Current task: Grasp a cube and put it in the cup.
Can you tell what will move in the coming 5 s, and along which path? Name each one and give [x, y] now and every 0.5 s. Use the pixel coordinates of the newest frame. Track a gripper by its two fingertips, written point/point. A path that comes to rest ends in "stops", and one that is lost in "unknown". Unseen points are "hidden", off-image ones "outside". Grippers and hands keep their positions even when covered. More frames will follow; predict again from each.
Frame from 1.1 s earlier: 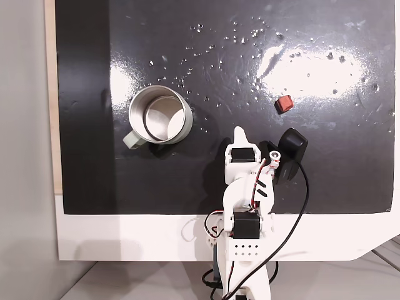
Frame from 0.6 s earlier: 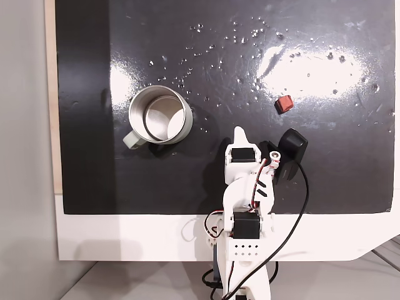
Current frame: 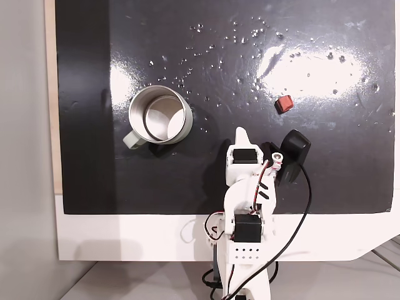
gripper: [243, 130]/[243, 130] [253, 126]/[253, 126] [288, 114]/[288, 114] [298, 99]/[298, 99] [295, 102]/[295, 102] [294, 104]/[294, 104] [288, 112]/[281, 98] [288, 116]/[277, 91] [291, 116]/[281, 92] [292, 116]/[282, 94] [290, 115]/[283, 97]

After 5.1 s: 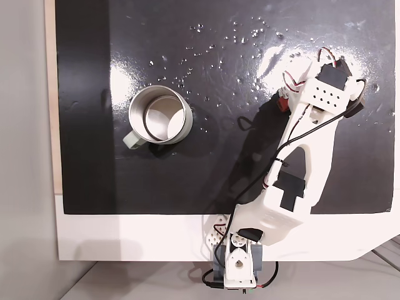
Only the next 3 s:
gripper: [291, 115]/[283, 97] [291, 115]/[287, 106] [290, 109]/[287, 100] [293, 103]/[290, 92] [260, 87]/[256, 76] [183, 91]/[176, 82] [158, 122]/[149, 116]

